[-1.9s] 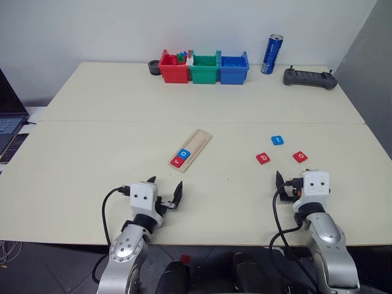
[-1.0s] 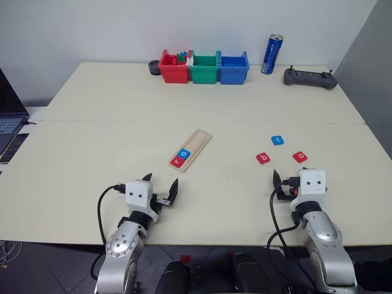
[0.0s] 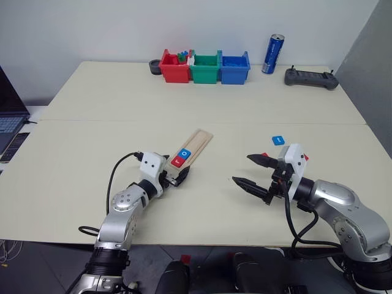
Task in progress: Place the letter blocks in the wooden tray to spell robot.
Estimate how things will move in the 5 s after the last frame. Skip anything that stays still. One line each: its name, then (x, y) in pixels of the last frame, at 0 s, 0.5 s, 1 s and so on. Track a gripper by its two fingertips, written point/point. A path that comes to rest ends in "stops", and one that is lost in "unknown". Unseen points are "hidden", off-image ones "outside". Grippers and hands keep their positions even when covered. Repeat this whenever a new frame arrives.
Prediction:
wooden tray: (191, 150) (193, 150) (194, 150) (225, 178) (233, 190) (234, 192) stops
red letter r block: (178, 162) (179, 161) (180, 160) (202, 181) (208, 189) stops
blue letter o block: (184, 154) (186, 153) (187, 153) (213, 178) (220, 187) stops
red letter b block: (264, 159) (264, 159) (264, 159) (264, 159) (264, 159) (264, 159) (264, 159) (264, 159) (264, 159) (264, 158) (270, 168)
left gripper: (169, 156)/(190, 166) (173, 154)/(192, 165) (176, 154)/(192, 164) (202, 171)/(208, 194) (210, 179)/(213, 203) (213, 179)/(214, 203) (214, 177)/(214, 204) (210, 172)/(213, 202) (209, 166)/(216, 196) stops
right gripper: (232, 178)/(247, 156) (233, 181)/(248, 160) (235, 179)/(250, 159) (257, 195)/(266, 169) (260, 199)/(268, 172) (260, 195)/(269, 169) (259, 192)/(269, 167) (256, 173)/(275, 158) (254, 164)/(274, 154) (258, 163)/(270, 154) (264, 167)/(275, 155)

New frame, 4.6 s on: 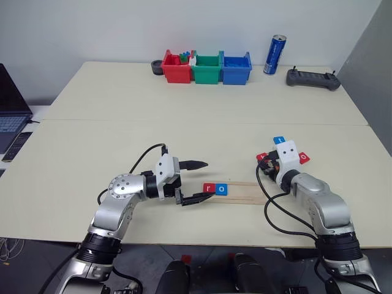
red letter b block: (263, 158) (271, 170) (280, 182) (286, 192) (286, 192) (286, 192) (269, 178) (236, 187) (234, 187) stops
left gripper: (208, 164)/(215, 194) (210, 166)/(216, 196) (212, 168)/(217, 198) (213, 170)/(217, 200) (213, 172)/(217, 203) (214, 175)/(217, 207) (213, 175)/(216, 206) (208, 176)/(213, 208) stops
right gripper: (260, 163)/(269, 154) (265, 168)/(277, 156) (269, 174)/(283, 157) (277, 187)/(288, 163) (279, 196)/(283, 172) (281, 200)/(281, 183) (267, 184)/(268, 171) (234, 194)/(235, 181) (232, 194)/(233, 181) (232, 200)/(233, 178) (247, 171)/(257, 149)

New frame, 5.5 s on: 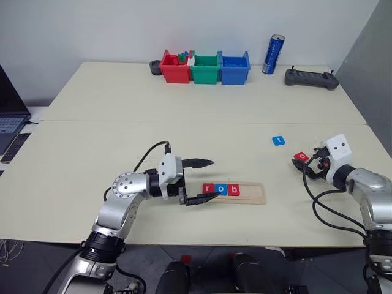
red letter o block: (301, 157) (298, 156) (300, 157) (288, 187) (287, 190) (287, 190) (287, 190) (281, 185) (263, 180) (249, 186) (247, 189)
right gripper: (292, 159)/(314, 149) (291, 159)/(311, 151) (294, 159)/(306, 154) (283, 190)/(293, 183) (270, 187)/(288, 173) (276, 190)/(285, 168) (284, 200)/(285, 177) (274, 191)/(274, 176) (255, 186)/(256, 173) (241, 193)/(242, 180) (240, 197)/(241, 181)

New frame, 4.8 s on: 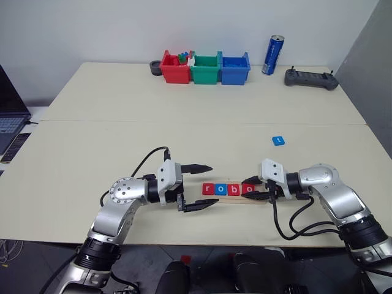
blue letter t block: (278, 140) (278, 140) (278, 140) (278, 140) (278, 140) (278, 140) (278, 140) (278, 140) (278, 140) (278, 140) (281, 148)
right gripper: (241, 195)/(242, 182) (239, 201)/(240, 179) (240, 199)/(241, 183) (243, 194)/(244, 191) (239, 200)/(240, 197) (238, 197)/(239, 195) (249, 194)/(249, 192) (264, 160)/(277, 152) (269, 145)/(286, 133) (271, 144)/(283, 134) (276, 149)/(286, 141)

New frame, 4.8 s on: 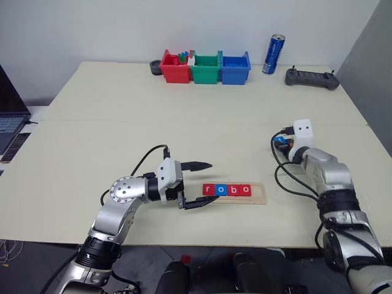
blue letter t block: (279, 141) (284, 160) (290, 178) (292, 186) (292, 186) (292, 186) (284, 186) (273, 188) (261, 190) (257, 188) (257, 189)
right gripper: (275, 144)/(284, 137) (277, 157)/(290, 149) (279, 170)/(295, 161) (281, 182)/(294, 162) (289, 194)/(291, 170) (285, 194)/(288, 175) (278, 192)/(280, 180) (266, 194)/(267, 181) (254, 195)/(255, 183) (249, 194)/(250, 182) (250, 194)/(251, 182)

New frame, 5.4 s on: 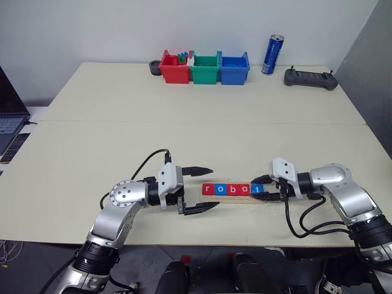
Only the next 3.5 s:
red letter r block: (208, 189) (211, 197) (211, 197) (211, 197) (211, 197) (206, 197) stops
left gripper: (213, 171)/(219, 203) (213, 171)/(219, 202) (214, 170)/(220, 202) (213, 173)/(219, 205) (213, 171)/(219, 203) (213, 172)/(219, 204) (204, 178)/(211, 209) (200, 183)/(207, 213)
right gripper: (250, 195)/(251, 182) (254, 195)/(257, 171) (263, 185)/(264, 179) (262, 185)/(262, 179) (261, 184)/(262, 181) (258, 186)/(258, 183) (264, 202)/(264, 176) (262, 203)/(263, 175)

